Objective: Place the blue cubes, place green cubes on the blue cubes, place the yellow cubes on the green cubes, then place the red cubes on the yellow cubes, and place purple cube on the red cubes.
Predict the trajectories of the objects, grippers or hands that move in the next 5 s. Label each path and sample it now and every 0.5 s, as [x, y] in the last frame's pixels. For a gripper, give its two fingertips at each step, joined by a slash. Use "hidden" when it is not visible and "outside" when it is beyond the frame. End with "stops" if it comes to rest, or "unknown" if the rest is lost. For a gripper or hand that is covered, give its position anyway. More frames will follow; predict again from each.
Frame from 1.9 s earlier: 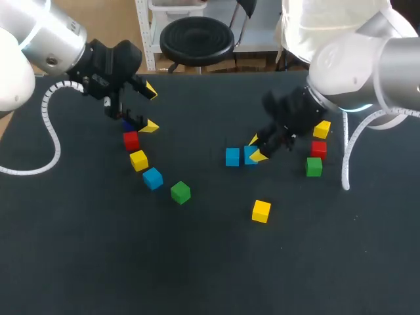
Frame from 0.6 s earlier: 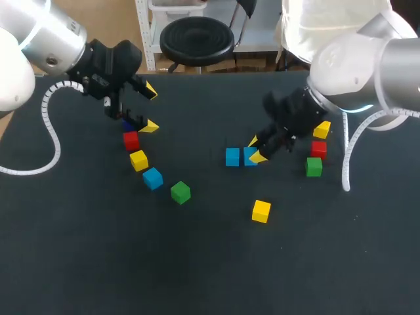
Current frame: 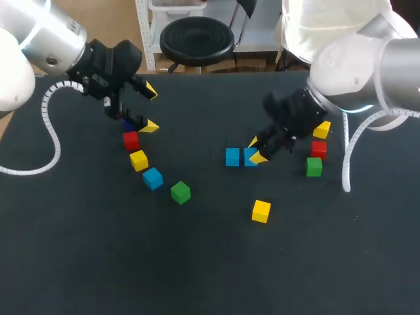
robot's right gripper: [253, 160]/[251, 152] [252, 160]/[251, 152] [253, 161]/[252, 152] [253, 161]/[252, 153] [257, 169]/[253, 146] [270, 165]/[266, 140] [286, 162]/[280, 134] [295, 164]/[288, 135] [294, 163]/[286, 133] [299, 151]/[289, 121] [299, 150]/[289, 121]

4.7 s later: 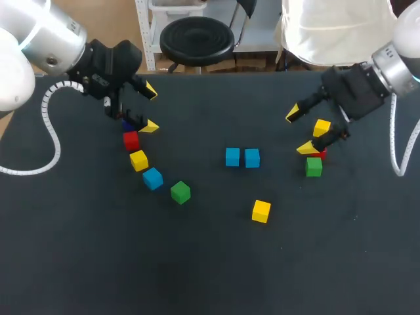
robot's left gripper: [154, 97]/[154, 127] [154, 115]/[144, 149] [150, 140]/[130, 172] [153, 139]/[132, 169] [153, 139]/[132, 169] [154, 141]/[131, 172] [165, 151]/[134, 178] [171, 160]/[143, 183] [160, 160]/[137, 180] [160, 162]/[134, 188] [158, 168]/[143, 185]

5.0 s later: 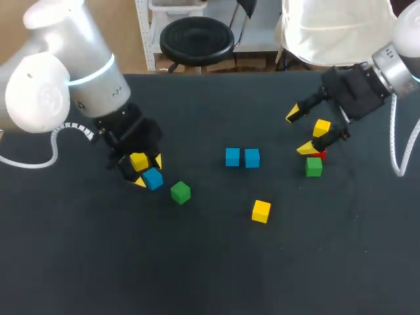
light blue cube: [153, 179] [161, 171] [168, 164] [175, 160] [177, 161] [186, 163] [192, 161] [198, 159] [205, 157] [209, 156] [210, 158]
robot's left gripper: [158, 168]/[143, 185] [155, 172]/[147, 181] [161, 160]/[158, 170] [171, 152]/[169, 163] [170, 153]/[168, 164] [183, 155]/[184, 165] [194, 153]/[196, 163] [195, 153]/[197, 162] [199, 147]/[202, 156] [201, 151]/[204, 160] [204, 152]/[207, 161]

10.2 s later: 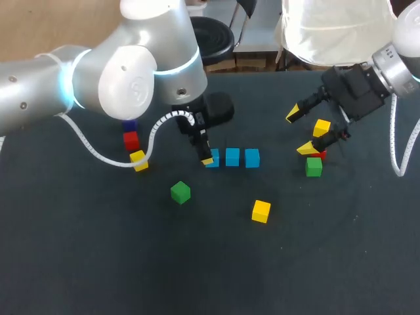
robot's left gripper: [206, 152]/[208, 161] [207, 152]/[209, 161] [207, 151]/[209, 160] [207, 152]/[209, 162] [206, 150]/[209, 165] [202, 139]/[209, 162] [197, 132]/[202, 148] [191, 127]/[197, 152] [190, 126]/[194, 151] stops

